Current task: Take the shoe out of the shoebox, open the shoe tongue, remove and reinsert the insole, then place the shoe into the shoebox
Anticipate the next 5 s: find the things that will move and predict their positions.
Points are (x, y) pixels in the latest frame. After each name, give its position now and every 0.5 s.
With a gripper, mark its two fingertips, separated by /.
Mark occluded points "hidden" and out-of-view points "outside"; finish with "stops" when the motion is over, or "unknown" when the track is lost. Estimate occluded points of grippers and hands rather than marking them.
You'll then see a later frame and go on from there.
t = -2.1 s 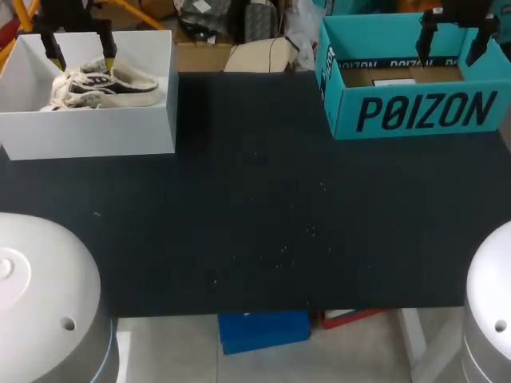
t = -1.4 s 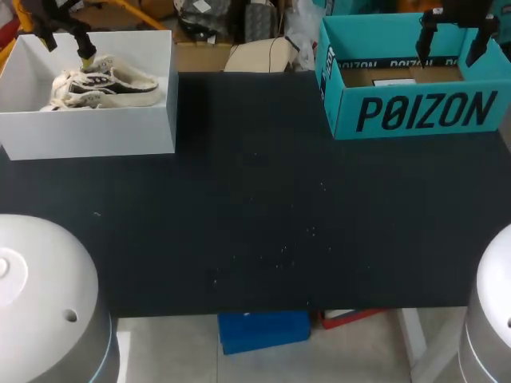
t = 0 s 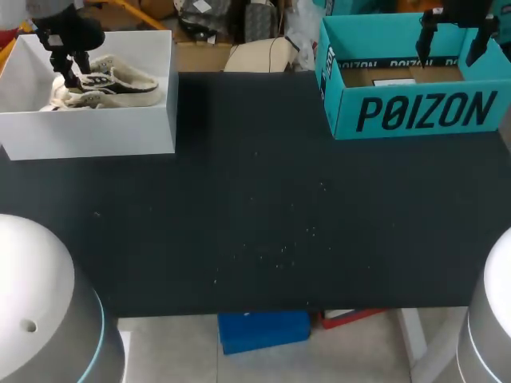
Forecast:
black and white canvas shoe: (94, 119) (94, 119) (94, 119) (90, 100) (91, 64) (143, 60) (221, 121) (256, 163) (255, 186) stops
white insole with blue underside: hidden hidden hidden hidden hidden hidden (244, 144) (261, 169) (259, 191) stops
robot's left gripper: (87, 74)/(82, 91) (97, 90)/(93, 102) (106, 106)/(103, 115) (104, 102)/(104, 103) (99, 52)/(99, 53) (152, 41)/(152, 42) (237, 110)/(236, 111) (267, 152)/(267, 153) (265, 174)/(265, 176) (264, 147)/(260, 168) (220, 121)/(212, 150)

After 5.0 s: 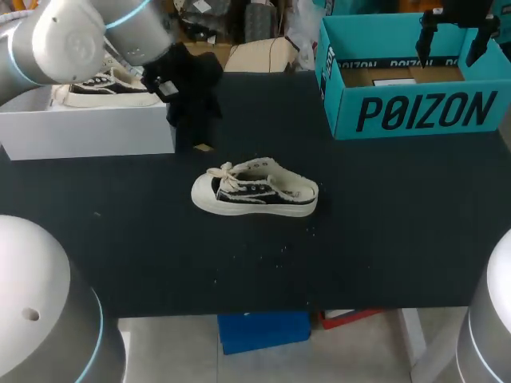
robot's left gripper: (220, 121)/(212, 150) (184, 129)/(175, 161) stops
robot's right gripper: (424, 65)/(464, 65) (424, 65)/(464, 65) (424, 65)/(464, 65) (377, 91)/(415, 83) (331, 129)/(356, 107) (303, 151)/(310, 120) (294, 155)/(285, 122) (300, 172)/(299, 140) (311, 200)/(312, 166) (305, 207)/(307, 175) (297, 213)/(301, 183)

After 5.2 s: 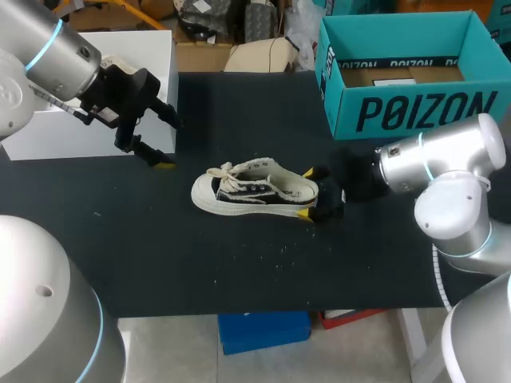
robot's left gripper: (182, 130)/(174, 164) (182, 130)/(174, 164) (182, 130)/(174, 164) (182, 130)/(174, 164) (179, 123)/(177, 156) (176, 127)/(193, 153) (189, 128)/(218, 142) (197, 134)/(236, 137) (223, 151)/(263, 157) (234, 166)/(272, 178) (239, 175)/(271, 190)

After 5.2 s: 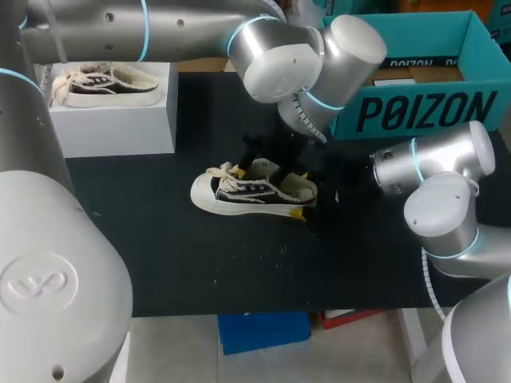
robot's left gripper: (241, 177)/(262, 187) (258, 176)/(259, 176) (236, 161)/(237, 161) (213, 166)/(214, 166) (197, 168)/(212, 171) (175, 170)/(213, 175) (169, 174)/(208, 178) (193, 155)/(220, 162) (231, 154)/(232, 154) (237, 156)/(237, 156) (253, 162)/(253, 162)

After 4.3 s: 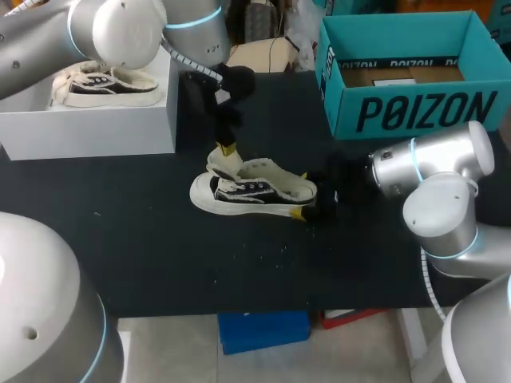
robot's left gripper: (232, 155)/(232, 155) (250, 160)/(250, 160) (255, 162)/(255, 162) (260, 164)/(260, 164) (264, 179)/(264, 179) (268, 194)/(268, 194) (265, 205)/(265, 205) (267, 206)/(267, 208) (265, 197)/(263, 207) (260, 197)/(260, 212) (260, 194)/(259, 209)

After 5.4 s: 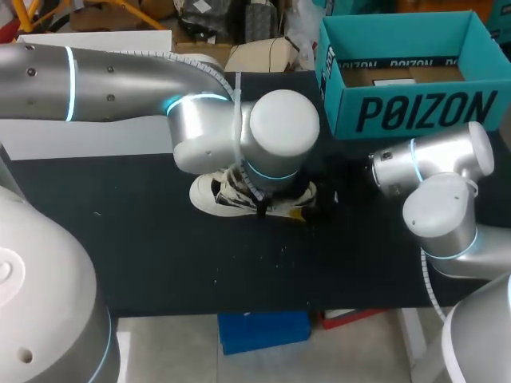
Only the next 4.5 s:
white insole with blue underside: (258, 194) (258, 194) (258, 194) (258, 192) (258, 188) (257, 183) (260, 187) (262, 191) stops
robot's left gripper: (259, 192)/(259, 204) (258, 192)/(258, 203) (257, 188)/(256, 201) (260, 198)/(260, 199) (258, 194)/(258, 194) (253, 187)/(253, 188) (260, 195)/(260, 195) (275, 181)/(267, 203) (280, 186)/(275, 203) (294, 183)/(288, 201)

